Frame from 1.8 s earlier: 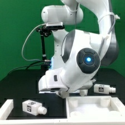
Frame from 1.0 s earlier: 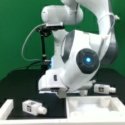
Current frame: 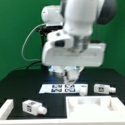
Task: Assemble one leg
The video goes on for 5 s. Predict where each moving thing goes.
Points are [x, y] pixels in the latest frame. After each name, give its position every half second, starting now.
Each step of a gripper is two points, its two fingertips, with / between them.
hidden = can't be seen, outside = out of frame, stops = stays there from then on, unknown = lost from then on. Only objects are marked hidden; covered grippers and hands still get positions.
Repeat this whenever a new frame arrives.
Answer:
white table leg with tags: [71, 76] [89, 76] [97, 82] [102, 89] [109, 89] [115, 93] [115, 96] [114, 98] [113, 100] stops
gripper: [68, 75]/[76, 75] [83, 73]/[92, 72] [86, 76]/[96, 76] [97, 89]/[107, 89] [103, 86]/[113, 86] [109, 89]/[118, 89] [111, 95]/[120, 95] [110, 96]/[119, 96] [106, 97]/[122, 97] [103, 98]/[124, 97] [104, 89]/outside

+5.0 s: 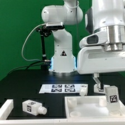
white table leg with tags: [113, 100] [113, 100] [114, 100] [116, 100] [115, 101] [116, 101] [116, 101] [116, 101] [115, 101] stops
gripper: [104, 89]/outside [102, 94]/outside [107, 95]/outside [111, 95]/[121, 97] [111, 96]/[116, 99] [110, 95]/[119, 100] [107, 95]/outside [104, 97]/outside [109, 97]/[120, 98] [110, 97]/[115, 100] [109, 97]/[117, 101]

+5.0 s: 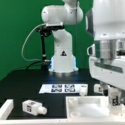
gripper: [109, 97]/[117, 101] [107, 96]/outside [108, 97]/outside [111, 97]/[122, 98] [111, 97]/[116, 99] [108, 96]/[121, 101] [104, 96]/outside [107, 97]/outside [111, 97]/[120, 99] [116, 97]/[118, 100] [113, 96]/outside

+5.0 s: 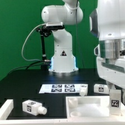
gripper: [113, 96]/outside [109, 97]/outside [109, 98]/outside [113, 97]/[119, 100] [115, 98]/[119, 101] [108, 97]/outside [104, 101]/outside [111, 102]/[121, 102] [112, 101]/[118, 104] [116, 101]/[117, 104] [111, 95]/outside

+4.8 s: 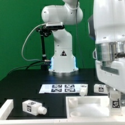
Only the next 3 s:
gripper: [114, 100]/[120, 104] [110, 94]/outside [106, 103]/outside [110, 103]/[121, 104] [112, 102]/[117, 104] [115, 101]/[115, 105] [116, 96]/[117, 101]

